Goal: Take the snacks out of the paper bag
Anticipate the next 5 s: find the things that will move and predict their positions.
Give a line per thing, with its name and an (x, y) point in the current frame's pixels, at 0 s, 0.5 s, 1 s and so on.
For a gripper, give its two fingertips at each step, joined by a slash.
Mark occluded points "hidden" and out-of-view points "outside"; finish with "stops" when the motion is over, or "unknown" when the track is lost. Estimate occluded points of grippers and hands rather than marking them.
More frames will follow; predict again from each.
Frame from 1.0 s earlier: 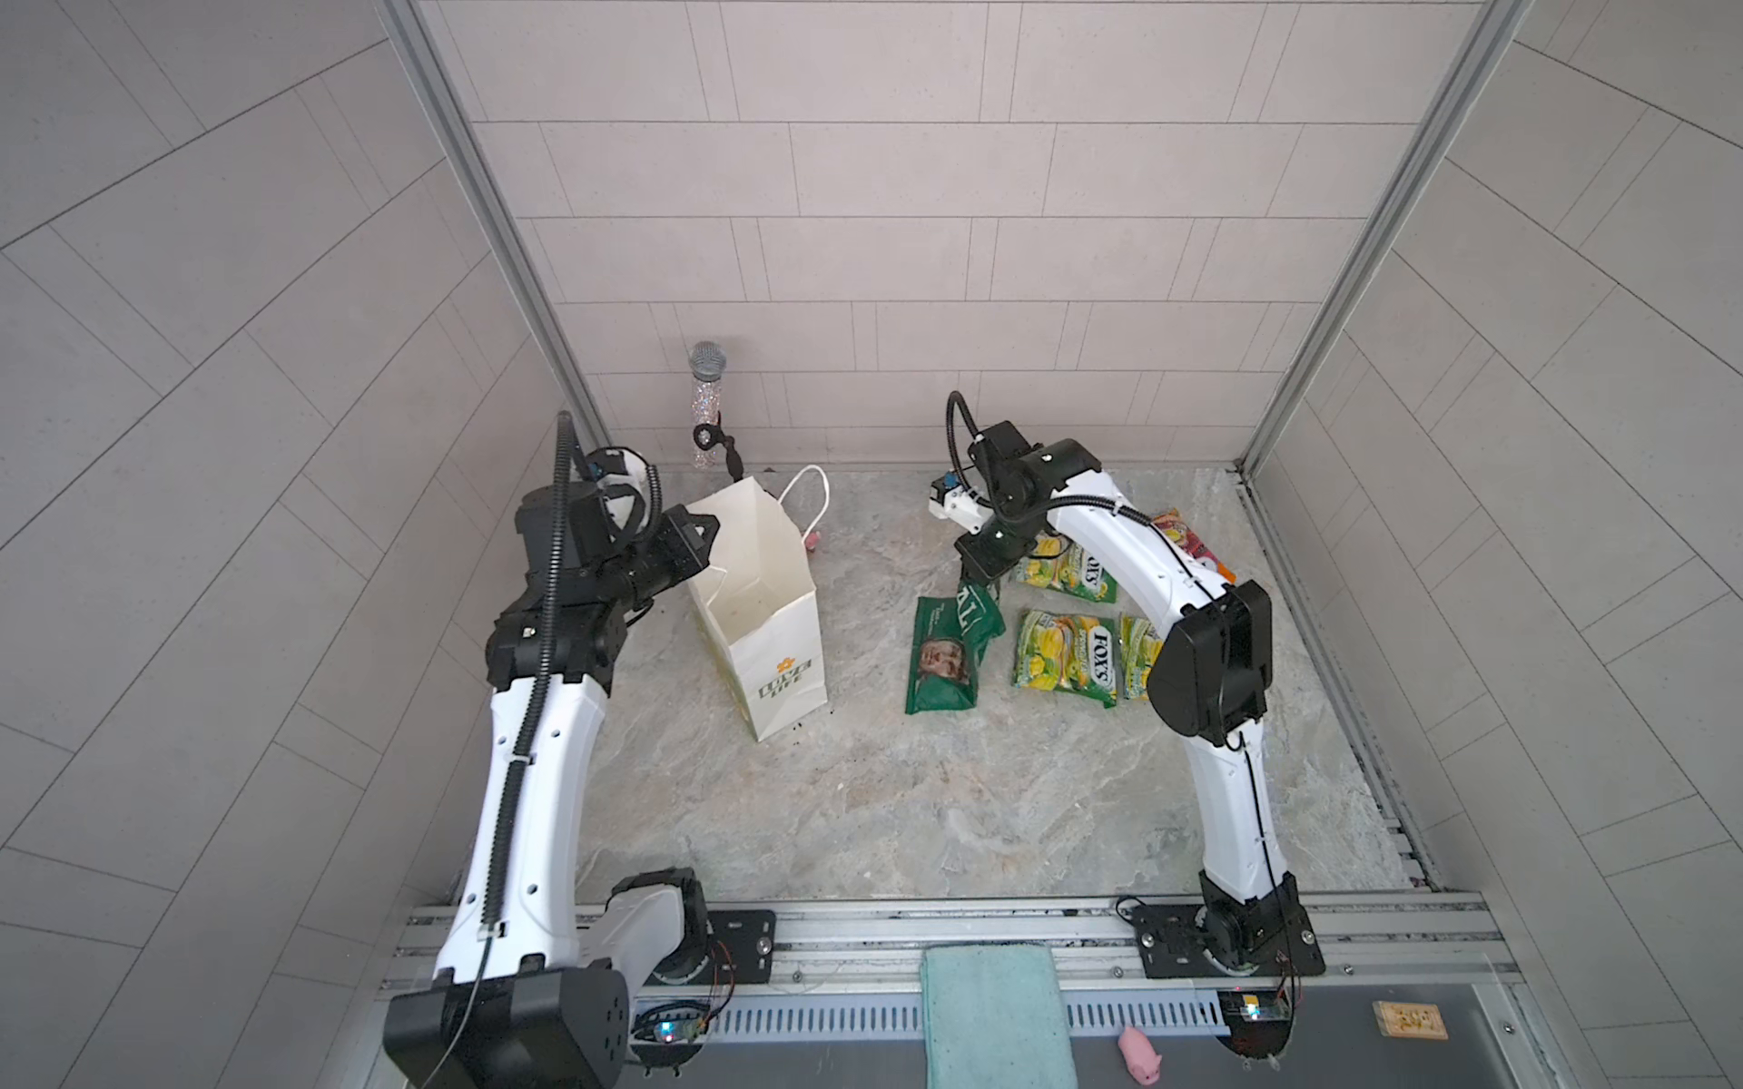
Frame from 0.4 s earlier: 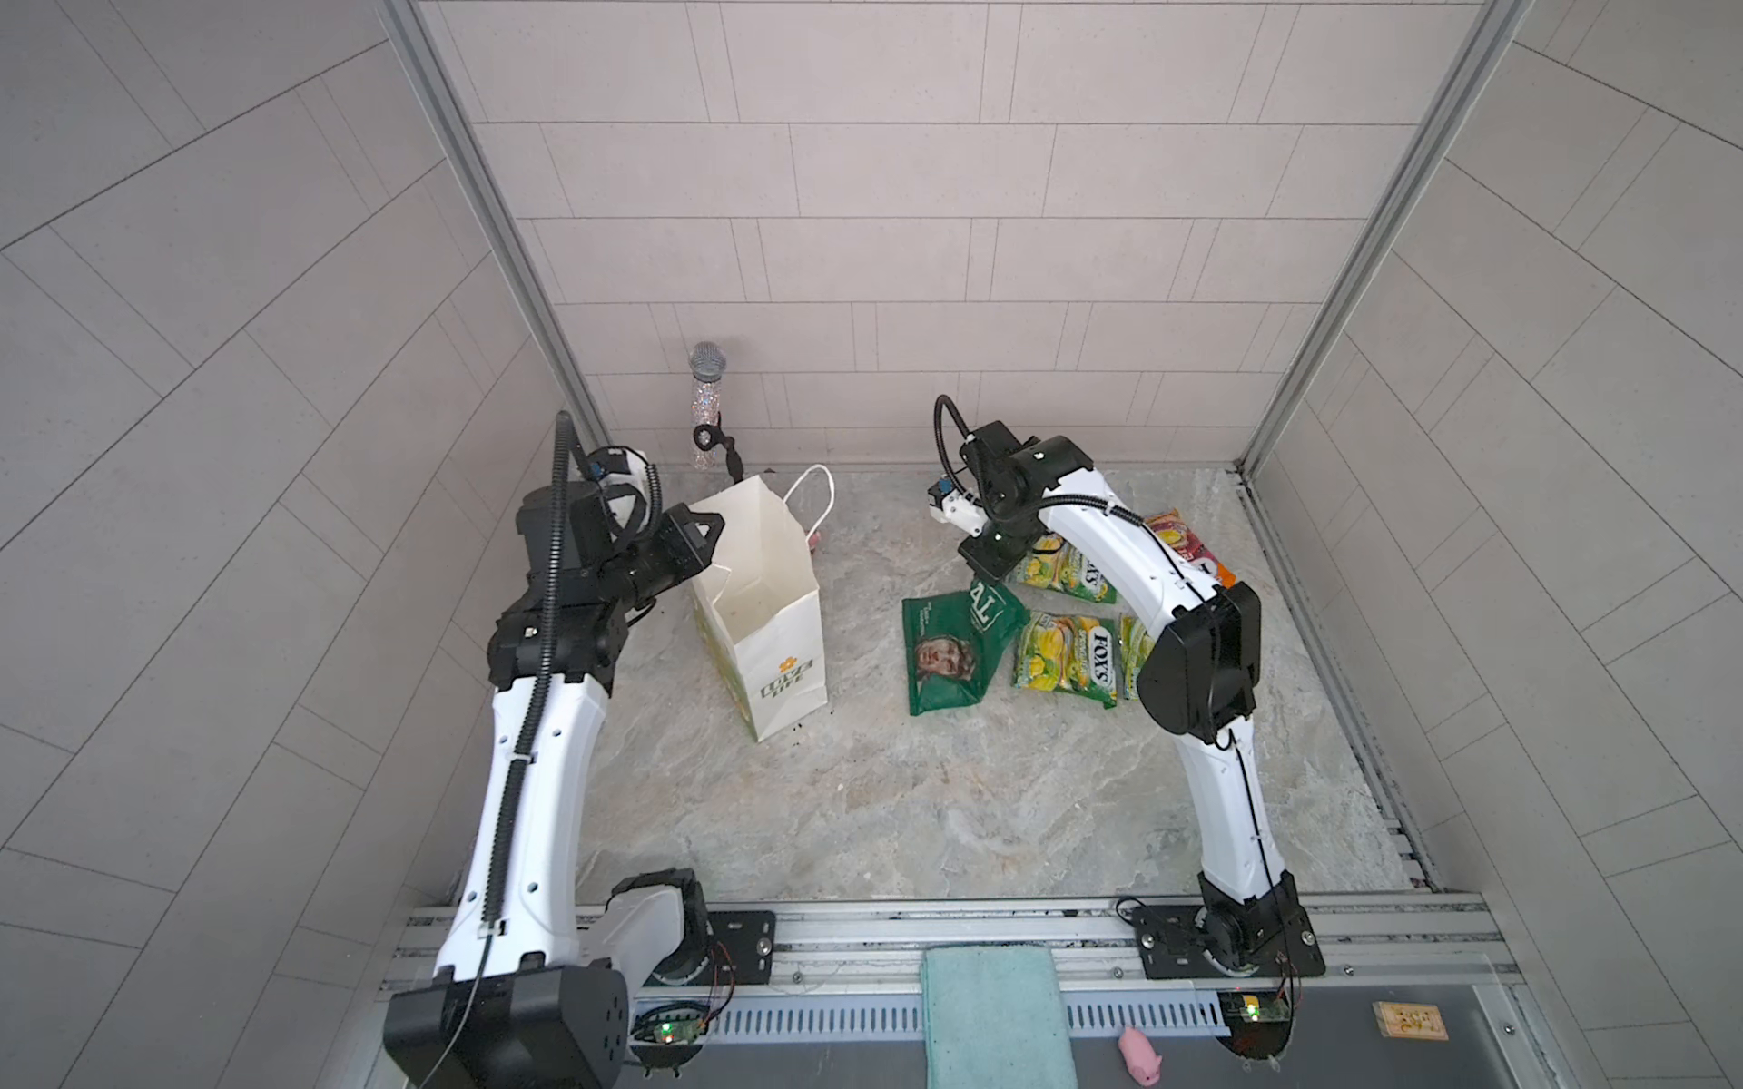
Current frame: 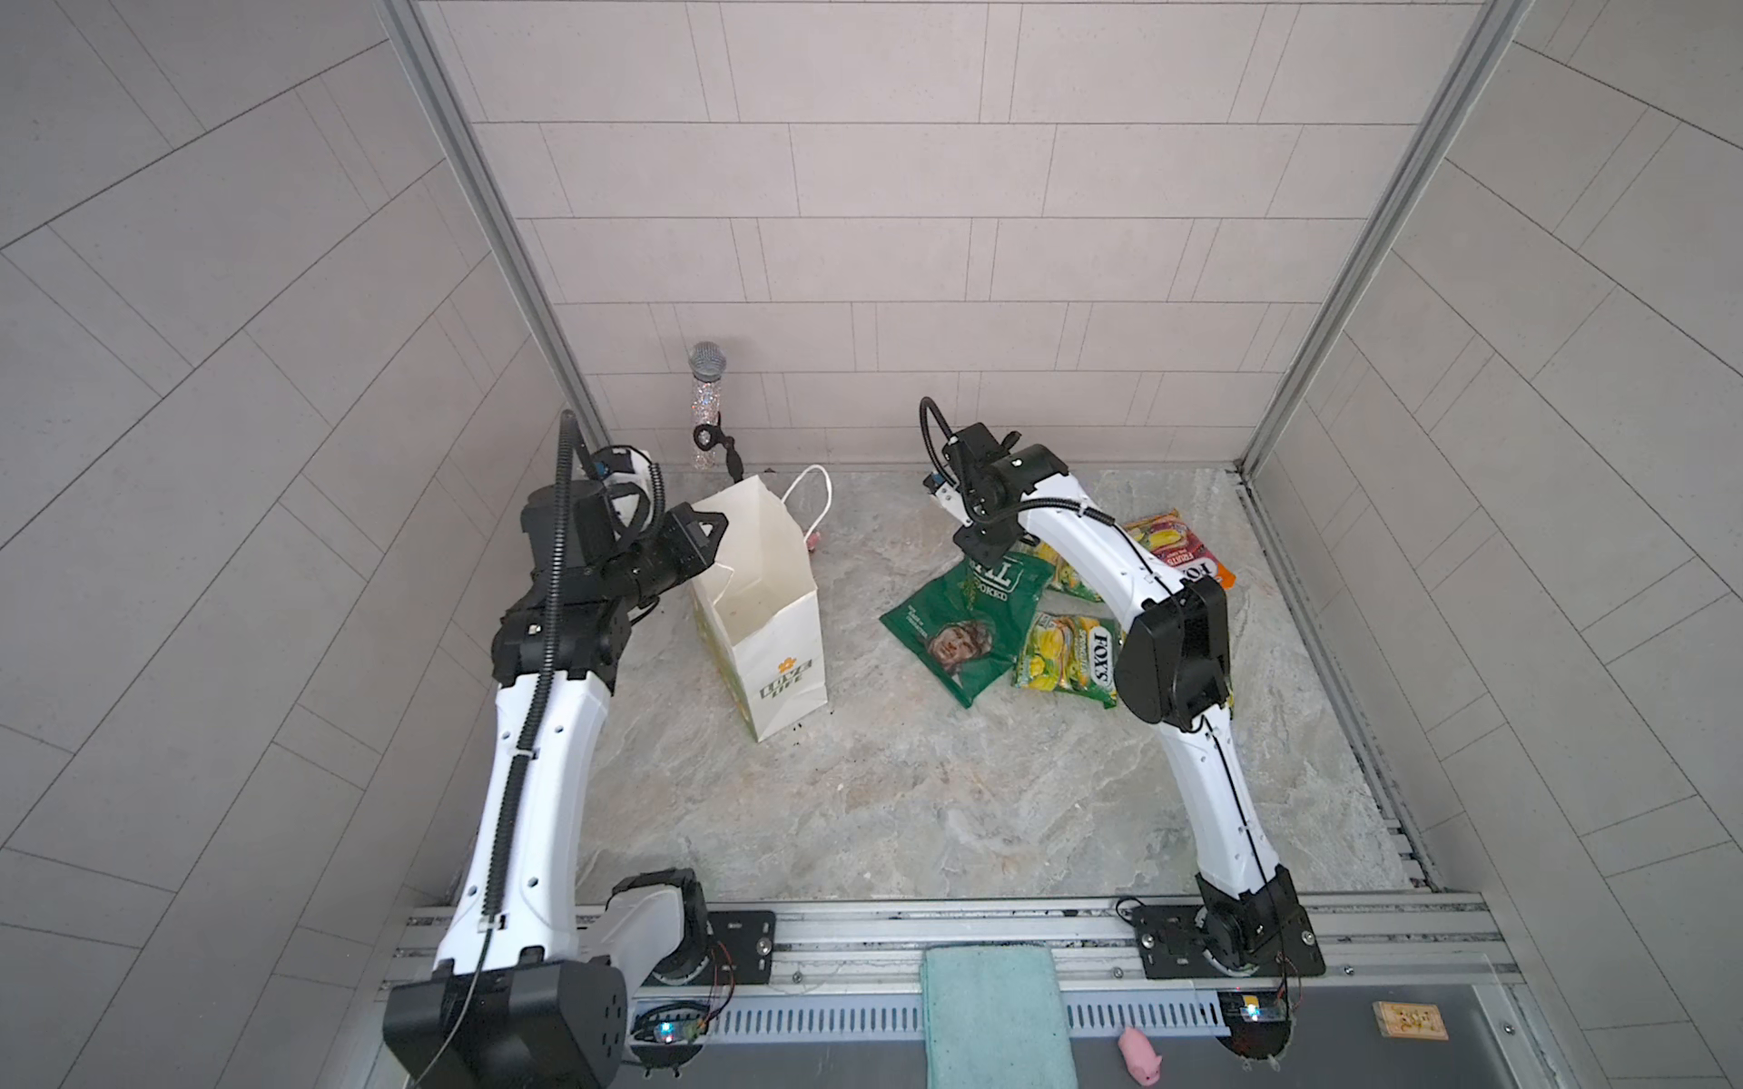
white paper bag: (760, 610) (760, 610) (775, 602) (822, 590) (854, 584) (839, 580) (812, 578) (791, 575) stops
left gripper: (727, 517)/(727, 525) (733, 515)/(733, 523) (794, 515)/(794, 523) (811, 491)/(811, 499) (814, 483)/(814, 491) (778, 488)/(778, 498) (735, 484)/(737, 499) (692, 469)/(700, 496) (628, 527)/(655, 563) (630, 609)/(670, 637) (652, 621)/(711, 630)
right gripper: (980, 564)/(991, 566) (937, 550)/(948, 550) (958, 531)/(981, 534) (1003, 511)/(1031, 514) (1021, 519)/(1052, 521) (1035, 515)/(1068, 516) (1053, 517)/(1088, 517) (1077, 522)/(1117, 522) (1163, 567)/(1208, 567) (1185, 630)/(1239, 630) (1181, 642)/(1245, 642)

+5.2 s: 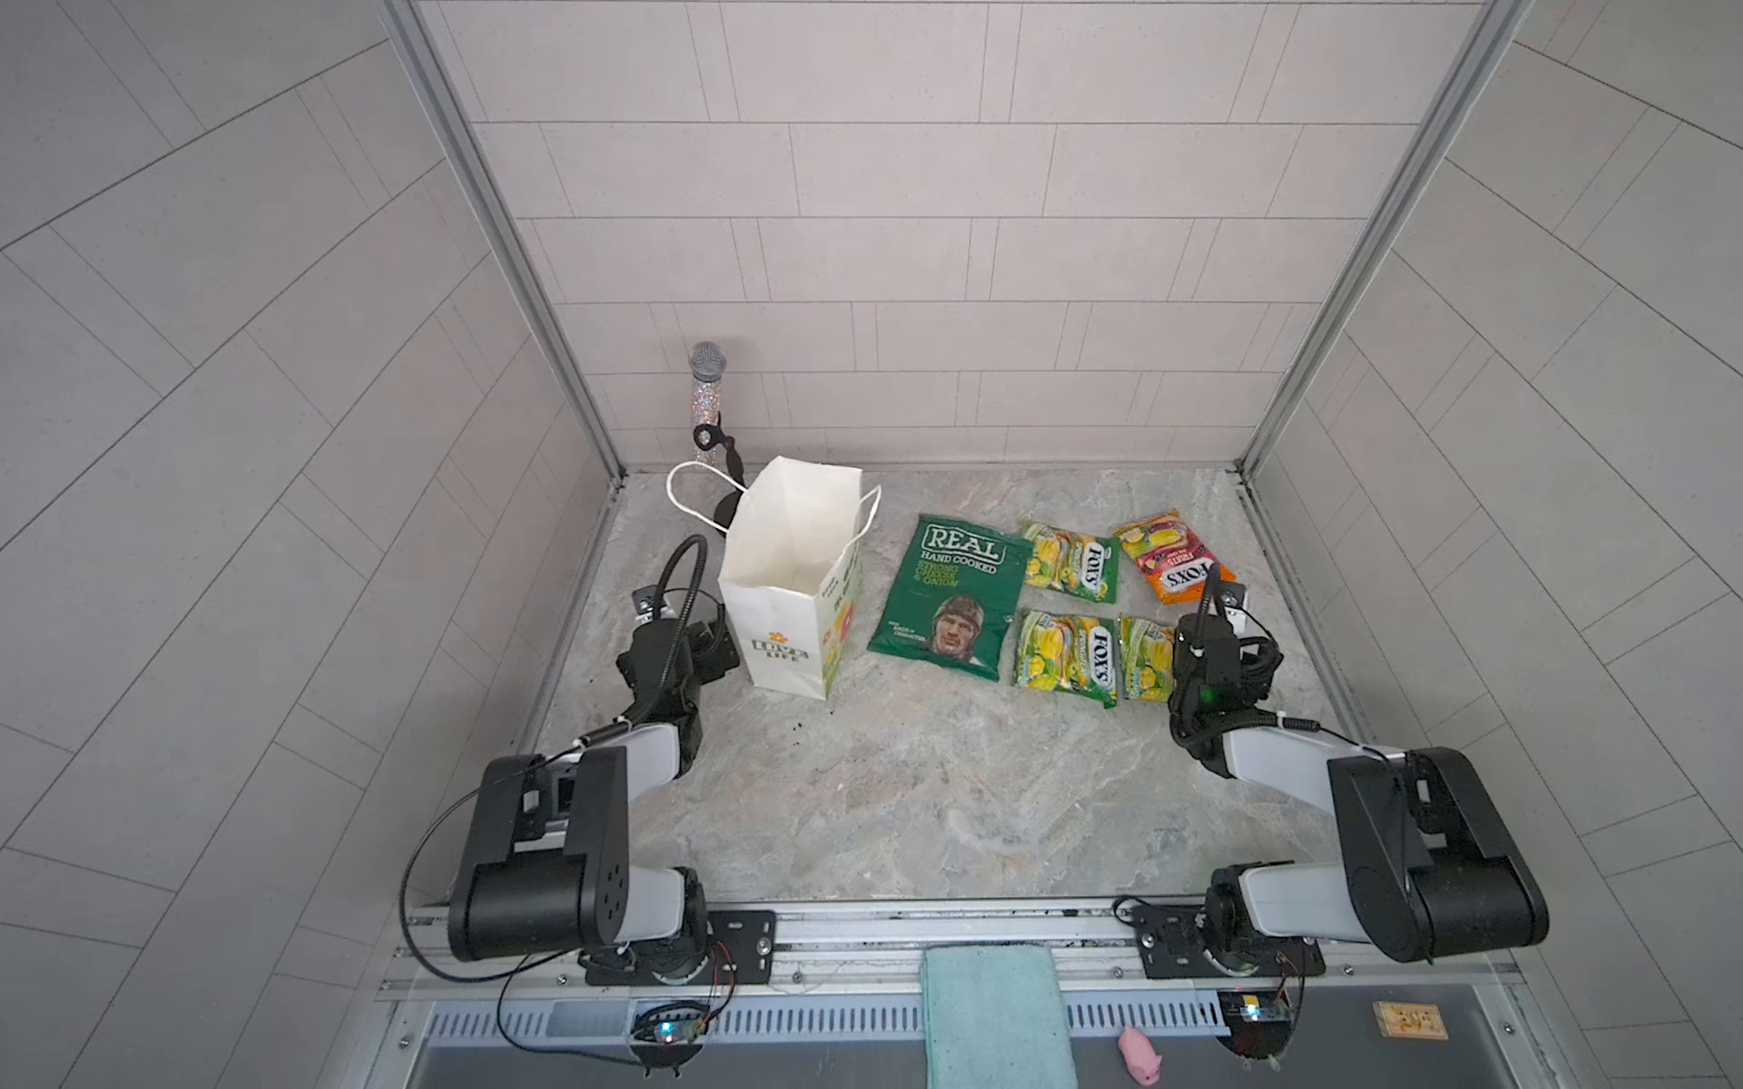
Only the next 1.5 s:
right gripper: (1179, 645)/(1247, 645) (1169, 635)/(1240, 638) (1152, 624)/(1227, 628) (1138, 615)/(1217, 621)

